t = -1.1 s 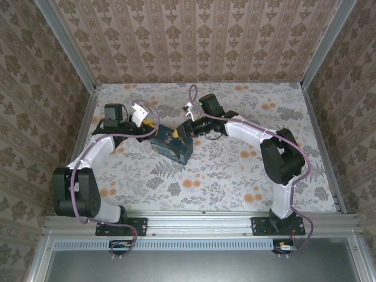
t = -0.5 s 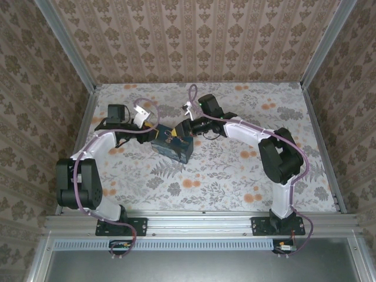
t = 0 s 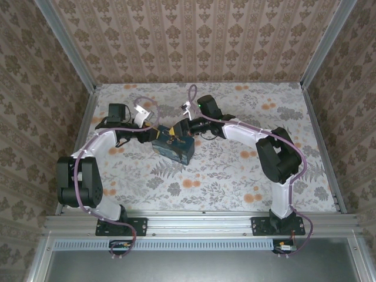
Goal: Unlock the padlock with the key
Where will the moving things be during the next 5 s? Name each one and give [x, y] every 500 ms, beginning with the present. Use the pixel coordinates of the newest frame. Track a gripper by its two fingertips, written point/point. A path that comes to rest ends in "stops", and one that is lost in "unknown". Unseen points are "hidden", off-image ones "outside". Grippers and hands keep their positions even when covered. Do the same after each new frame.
blue Starry Night tin box: [173, 145] [173, 145] [173, 145] [173, 145] [173, 145] [177, 144] [183, 142] [191, 145] stops
small metal padlock: [169, 135] [202, 131] [232, 149] [232, 149] [232, 149] hidden hidden [232, 149] stops
small keys on a ring: [176, 136] [205, 138] [231, 156] stops
robot's left gripper: [155, 129]/[159, 133] [147, 120]/[153, 123] [145, 125]/[152, 127] [139, 128]/[146, 128] [133, 128]/[140, 128] [133, 129]/[140, 129] [136, 130]/[143, 130] [140, 124]/[147, 124] [124, 133]/[143, 136] [119, 137]/[139, 139] [115, 133]/[135, 134]
robot's right gripper: [171, 132]/[174, 132] [209, 120]/[212, 121] [230, 147]/[238, 150] [196, 141]/[206, 134] [176, 150]/[186, 134] [176, 150]/[184, 139] [188, 141]/[197, 145] [193, 147]/[208, 149] [232, 135]/[251, 132] [250, 137]/[270, 137] [250, 131]/[269, 131]

